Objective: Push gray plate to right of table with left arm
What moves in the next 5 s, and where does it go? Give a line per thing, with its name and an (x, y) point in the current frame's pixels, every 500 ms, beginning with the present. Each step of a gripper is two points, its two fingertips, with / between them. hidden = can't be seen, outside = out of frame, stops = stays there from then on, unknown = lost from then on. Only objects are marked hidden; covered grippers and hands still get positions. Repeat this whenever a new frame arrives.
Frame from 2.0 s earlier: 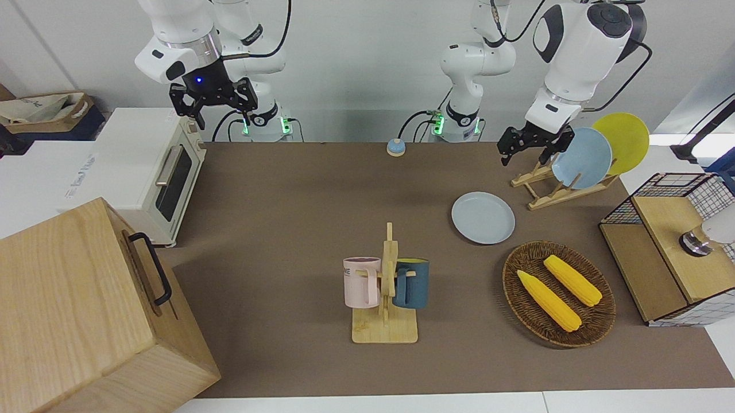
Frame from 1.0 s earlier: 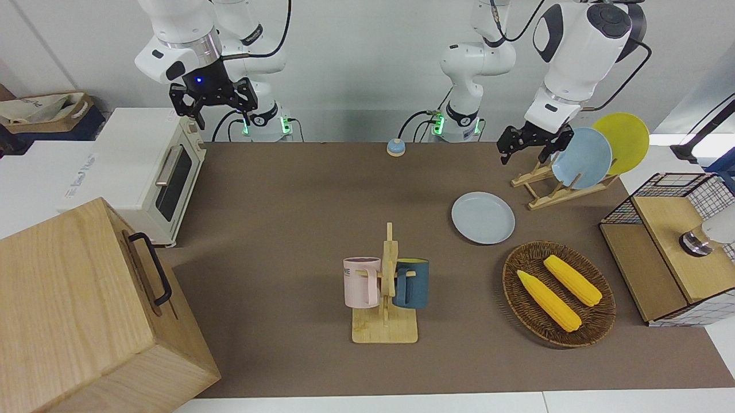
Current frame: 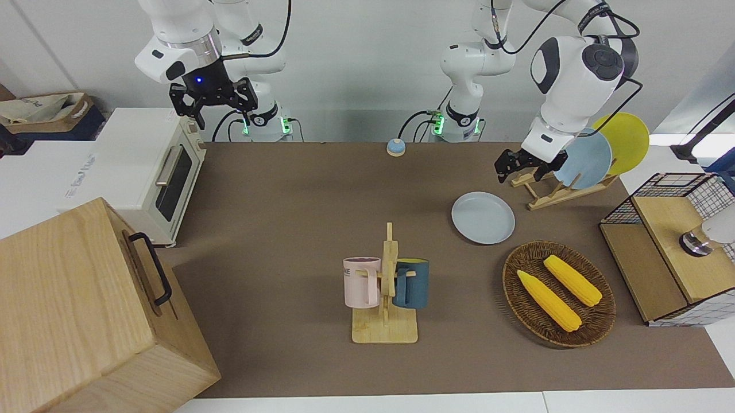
gray plate: (482, 218) (482, 218) (482, 218) (482, 218) (482, 218) (483, 218) (484, 216) (482, 215) (470, 214) (433, 212) (394, 207)
robot's left gripper: (502, 181)/(535, 179) (497, 198)/(529, 197) (514, 200)/(546, 203) (506, 206)/(537, 209) (500, 212)/(529, 214) (497, 213)/(524, 215) (509, 216)/(512, 216) (509, 216)/(510, 216) (501, 216)/(502, 216) (456, 213)/(458, 213) (420, 203)/(421, 203)

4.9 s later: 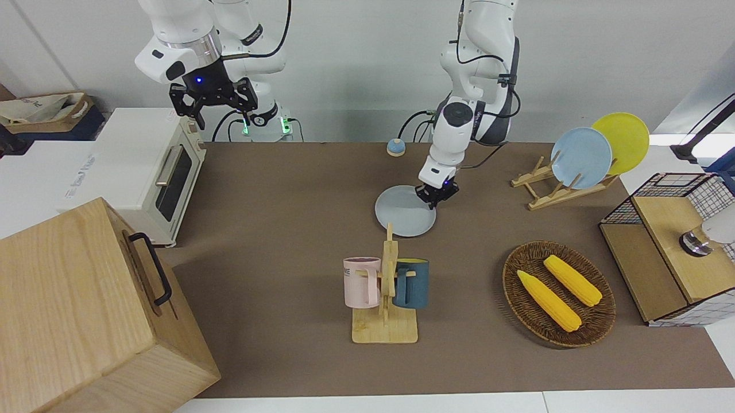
gray plate: (405, 211) (364, 196) (334, 188) (317, 189) (310, 188) stops
robot's left gripper: (431, 208)/(433, 207) (388, 189)/(389, 188) (358, 181)/(360, 180) (337, 179)/(338, 179) (333, 179)/(335, 178) (325, 185)/(345, 176) (330, 192)/(356, 180) (365, 200)/(395, 188) (417, 198)/(451, 189) (472, 186)/(509, 181) (513, 171)/(550, 167)

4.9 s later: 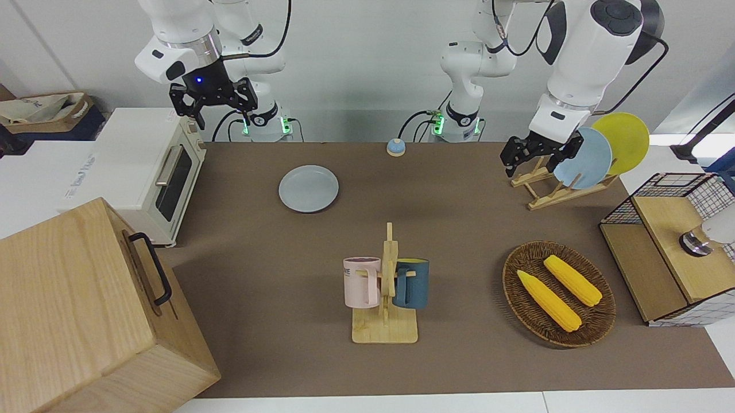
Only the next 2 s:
robot's left gripper: (511, 174)/(548, 169) (516, 156)/(550, 151) (514, 155)/(548, 150) (513, 155)/(548, 151) (518, 145)/(553, 141)

